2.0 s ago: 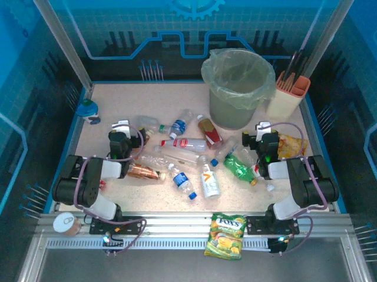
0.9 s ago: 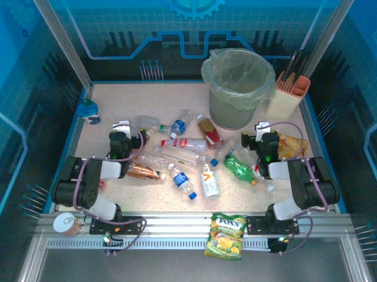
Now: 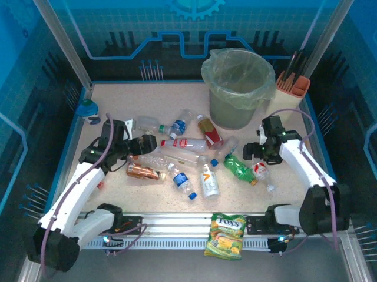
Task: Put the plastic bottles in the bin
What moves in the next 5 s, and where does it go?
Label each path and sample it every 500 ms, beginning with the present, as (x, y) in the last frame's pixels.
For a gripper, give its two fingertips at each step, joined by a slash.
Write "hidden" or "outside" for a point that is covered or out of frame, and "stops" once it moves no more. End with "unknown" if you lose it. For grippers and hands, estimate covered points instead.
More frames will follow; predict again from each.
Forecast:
clear bottle with red-and-white label and white cap: (256, 167) (258, 167) (261, 163) (268, 120) (259, 70) (242, 62) (232, 78) stops
robot's left gripper: (135, 145)/(154, 142) (135, 150)/(154, 145) (136, 150)/(155, 145) (137, 147)/(156, 141) (125, 147)/(147, 143) (98, 154)/(122, 146) (97, 166)/(118, 155) (103, 166)/(123, 154) (123, 152)/(142, 142) (138, 144)/(156, 136) (143, 154)/(161, 146)
robot's right gripper: (247, 156)/(267, 158) (245, 159)/(262, 160) (251, 153)/(263, 154) (263, 122)/(277, 122) (253, 54)/(267, 53) (234, 54)/(246, 54) (228, 67)/(242, 68) (228, 64)/(246, 62) (236, 79)/(258, 73) (239, 158)/(258, 154) (231, 169)/(249, 166)

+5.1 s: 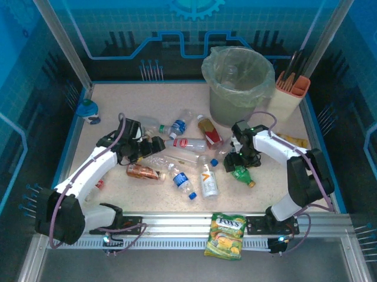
green bottle with yellow cap: (238, 170) (240, 170) (242, 142) (244, 87) (239, 63) (235, 75) hidden hidden hidden hidden hidden
robot's left gripper: (145, 156)/(162, 148) (147, 160)/(164, 152) (147, 155)/(164, 147) (144, 158)/(163, 150) (137, 172)/(157, 165) (138, 182)/(158, 174) (111, 164)/(133, 154) (90, 182)/(102, 161) (96, 196)/(95, 174) (97, 196)/(91, 176) (96, 192)/(93, 179)
robot's right gripper: (231, 170)/(248, 167) (233, 169)/(246, 167) (236, 142)/(247, 140) (240, 82)/(252, 79) (231, 68)/(241, 67) (227, 76)/(242, 74) (225, 69)/(245, 66) (222, 60)/(242, 56) (218, 69)/(236, 66) (219, 73)/(236, 70) (219, 83)/(237, 80)

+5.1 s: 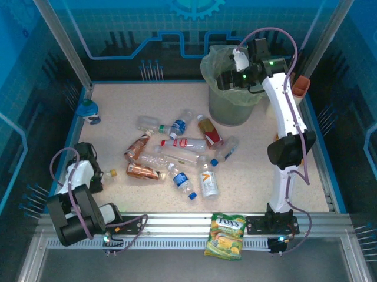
clear bottle with red label and yellow cap: (94, 181) (110, 144) (133, 128) (162, 124) (184, 114) (196, 95) (208, 75) (222, 65) (230, 78) hidden hidden
robot's left gripper: (95, 189)/(92, 176) (99, 158)/(103, 145) (162, 119)/(170, 116) (180, 120)/(186, 120) (185, 115)/(190, 114) (184, 111)/(193, 110) (156, 119)/(172, 111) (145, 164)/(161, 150) (144, 174)/(158, 158) (146, 181)/(159, 165) (148, 182)/(159, 168)
robot's right gripper: (219, 85)/(236, 82) (215, 86)/(233, 83) (180, 101)/(194, 99) (177, 103)/(189, 107) (176, 102)/(185, 106) (181, 96)/(188, 99) (209, 57)/(217, 59) (227, 37)/(239, 37) (224, 70)/(235, 71) (219, 74)/(238, 75) (223, 63)/(243, 64)

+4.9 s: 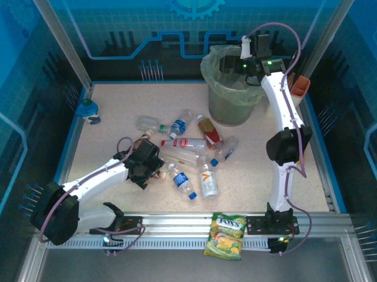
brown coffee bottle: (145, 172) (143, 173) (141, 169) (149, 141) (171, 118) (185, 114) (195, 107) (222, 79) (240, 55) (238, 65) hidden
brown coffee bottle: (138, 146) (138, 146) (137, 145) (135, 139) hidden hidden hidden (135, 138) hidden (135, 138) (135, 138)
robot's left gripper: (148, 181)/(160, 166) (147, 185)/(156, 174) (147, 184)/(154, 176) (151, 147)/(157, 143) (178, 127)/(183, 126) (192, 125)/(196, 124) (190, 124)/(198, 122) (174, 120)/(185, 117) (150, 133)/(166, 126) (132, 147)/(151, 136) (129, 130)/(149, 121)
robot's right gripper: (222, 66)/(241, 67) (222, 69)/(241, 70) (223, 81)/(241, 84) (204, 91)/(219, 92) (178, 108)/(192, 107) (180, 105)/(189, 107) (189, 100)/(195, 102) (220, 68)/(227, 69) (235, 43)/(244, 44) (232, 57)/(241, 58) (223, 83)/(230, 83)

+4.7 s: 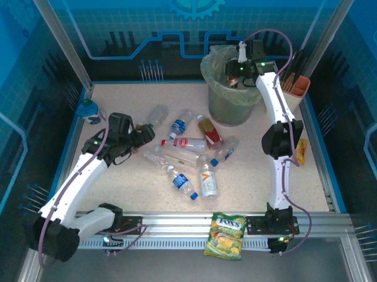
brown coffee bottle: (135, 138) (135, 138) (135, 138) (135, 138) (135, 138) (135, 138) (136, 136) (136, 135) (147, 134) (172, 134) (198, 134)
robot's left gripper: (132, 145)/(150, 134) (127, 128)/(146, 120) (126, 128)/(146, 125) (127, 130)/(146, 128) (130, 133)/(149, 132) (127, 137)/(146, 135) (127, 148)/(145, 144) (130, 148)/(143, 145) (133, 138)/(143, 136) (172, 138)/(179, 137) (189, 147)/(196, 147)
robot's right gripper: (227, 70)/(235, 70) (221, 87)/(230, 87) (216, 86)/(233, 86) (223, 69)/(242, 69) (233, 86)/(253, 89) (230, 122)/(247, 125) (228, 130)/(246, 134) (229, 129)/(246, 133) (217, 129)/(234, 133) (191, 124)/(206, 128) (192, 119)/(203, 124)

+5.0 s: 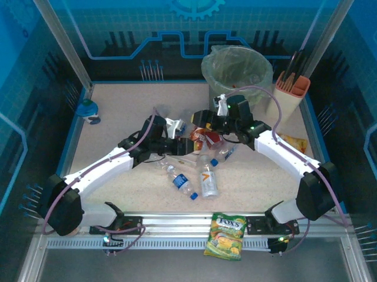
brown coffee bottle: (198, 134) (207, 112) (216, 90) (224, 68) hidden hidden hidden hidden hidden hidden hidden
robot's left gripper: (190, 147)/(196, 147) (191, 147)/(197, 148) (181, 153)/(196, 154) (177, 154)/(192, 155) (172, 155)/(188, 156) (171, 155)/(187, 156) (168, 156)/(185, 156) (148, 137)/(167, 133) (144, 123)/(162, 121) (146, 126)/(163, 124) (146, 130)/(159, 129)
robot's right gripper: (192, 119)/(203, 124) (199, 120)/(204, 122) (206, 98)/(211, 98) (225, 54)/(231, 55) (228, 56)/(234, 57) (225, 75)/(232, 77) (220, 75)/(238, 78) (230, 66)/(251, 68) (238, 84)/(260, 84) (238, 92)/(260, 92) (238, 94)/(259, 95)

